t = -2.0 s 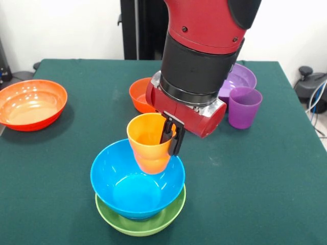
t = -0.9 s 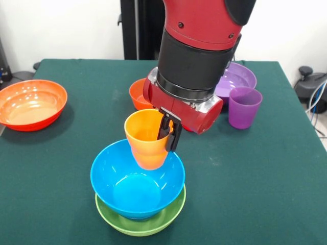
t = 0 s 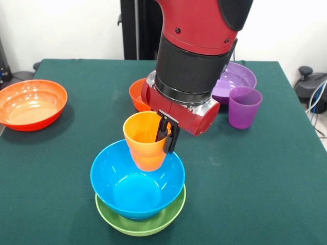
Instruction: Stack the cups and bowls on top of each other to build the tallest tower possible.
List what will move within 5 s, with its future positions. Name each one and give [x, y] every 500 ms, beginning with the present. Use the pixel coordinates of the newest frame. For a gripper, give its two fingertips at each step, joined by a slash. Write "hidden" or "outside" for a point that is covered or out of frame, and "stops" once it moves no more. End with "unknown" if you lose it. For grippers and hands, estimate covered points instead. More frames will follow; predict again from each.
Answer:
yellow-orange cup: [147, 141] [142, 141] [133, 144] [128, 146] [126, 146] [127, 147] [130, 148] [131, 150] [130, 155] [128, 158] [128, 160]
gripper: [165, 150]/[165, 150] [159, 150]/[159, 150] [150, 152]/[150, 152] [144, 154]/[144, 154] [143, 155]/[143, 155] [144, 156]/[144, 156] [146, 156]/[146, 156] [147, 158]/[147, 158] [147, 164]/[147, 164] [146, 166]/[146, 166] [146, 168]/[146, 168]

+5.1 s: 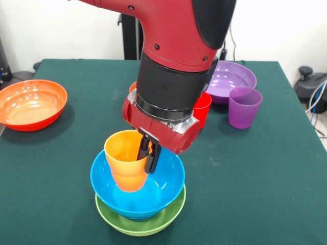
yellow-orange cup: [128, 160] [131, 165] [137, 167] [139, 167] [139, 164] [139, 161] [139, 159] [139, 157] [134, 171] [138, 180] [140, 177]
gripper: [146, 169]/[146, 169] [149, 174]/[149, 174] [156, 175]/[156, 175] [157, 175]/[157, 175] [157, 173]/[157, 173] [157, 170]/[157, 170] [157, 168]/[157, 168] [158, 167]/[158, 167] [161, 167]/[154, 162] [168, 171]/[147, 155] [168, 169]/[147, 154]

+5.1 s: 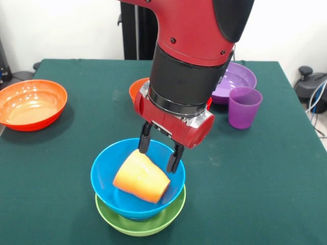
gripper: [168, 169]/[147, 154] [168, 168]/[147, 153] [168, 168]/[147, 153] [167, 168]/[147, 153] [163, 167]/[143, 152] [155, 156]/[134, 140] [132, 144]/[112, 128] [117, 139]/[97, 124] [127, 141]/[108, 127] [152, 151]/[131, 138] [148, 165]/[127, 155]

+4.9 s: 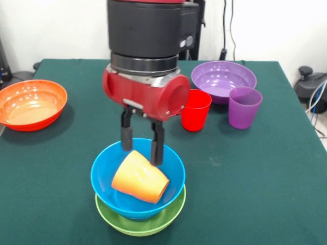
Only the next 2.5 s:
gripper: [152, 163]/[130, 152] [119, 175]/[101, 166] [112, 177]/[94, 168] [156, 179]/[134, 172] [195, 179]/[169, 174] [207, 176]/[181, 171]

